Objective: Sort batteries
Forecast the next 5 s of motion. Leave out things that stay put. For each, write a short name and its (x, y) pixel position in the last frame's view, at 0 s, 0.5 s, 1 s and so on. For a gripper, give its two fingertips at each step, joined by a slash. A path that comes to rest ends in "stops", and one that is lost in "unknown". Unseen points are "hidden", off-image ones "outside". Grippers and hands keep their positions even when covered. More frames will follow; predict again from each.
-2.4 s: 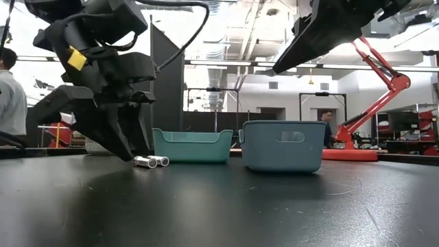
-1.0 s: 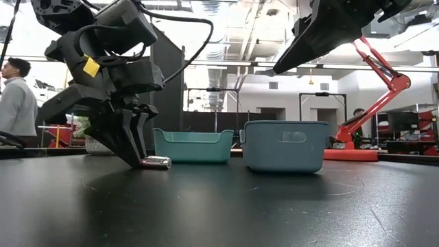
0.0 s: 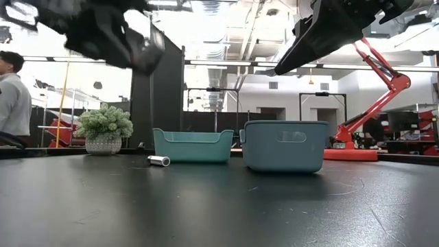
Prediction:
silver battery: (152, 45) hidden hidden (184, 96) (184, 116) hidden hidden hidden hidden hidden hidden
silver battery: (158, 161) (158, 161) (158, 161) (158, 161) (158, 161) (158, 161) (154, 161) (146, 161) (140, 161) stops
left gripper: (143, 52)/(151, 49) (143, 30)/(149, 28) (154, 46)/(159, 44) (172, 103)/(177, 100) (170, 120)/(176, 118) (162, 114)/(173, 114) (151, 133)/(166, 132) (147, 154)/(161, 150) (140, 167)/(153, 161) (130, 168)/(143, 163) (130, 167)/(139, 163)

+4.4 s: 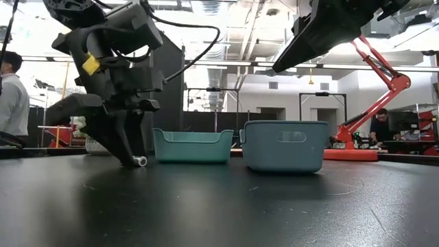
silver battery: (136, 161) (138, 161) (143, 151) (156, 108) hidden (188, 61) (187, 94) (188, 128) hidden hidden hidden
left gripper: (130, 168)/(144, 163) (130, 167)/(140, 163) (133, 157)/(141, 153) (147, 94)/(155, 91) (162, 12)/(168, 12) (183, 68)/(188, 65) (183, 96)/(188, 93) (181, 118)/(188, 117) (176, 89)/(181, 87) (171, 60)/(174, 57) (167, 38)/(168, 33)

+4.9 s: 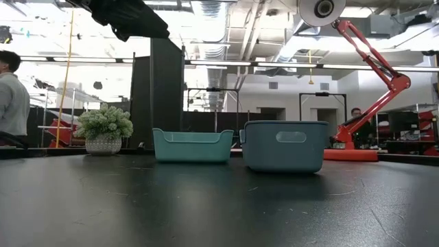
black and copper battery: hidden hidden hidden hidden hidden hidden (305, 65) (284, 95) hidden hidden hidden
left gripper: (167, 37)/(169, 32) (165, 41)/(167, 37) (162, 46)/(165, 41) (159, 51)/(162, 47) (159, 52)/(162, 48) stops
right gripper: outside outside outside outside outside outside (304, 73)/(300, 68) (284, 105)/(280, 100) (304, 106)/(300, 102) (396, 80)/(390, 75) outside

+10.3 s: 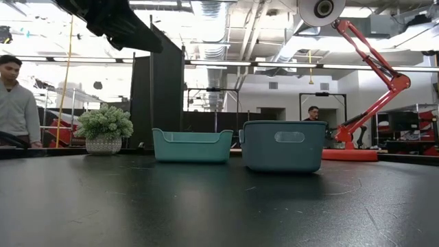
black and copper battery: hidden hidden hidden hidden hidden hidden (325, 73) (277, 80) hidden hidden hidden
right gripper: outside outside outside outside outside outside (319, 78)/(315, 74) (274, 87)/(270, 83) (316, 93)/(310, 92) outside outside

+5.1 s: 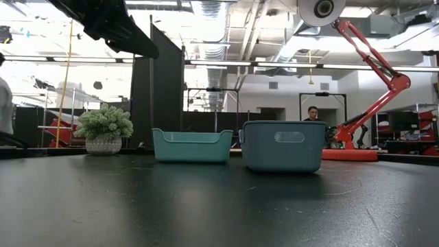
black and copper battery: hidden hidden hidden hidden hidden hidden hidden (366, 53) (302, 84) hidden hidden
right gripper: outside outside outside outside outside outside outside (368, 59)/(357, 56) (307, 88)/(295, 86) (284, 104)/(272, 103) (322, 105)/(309, 104)

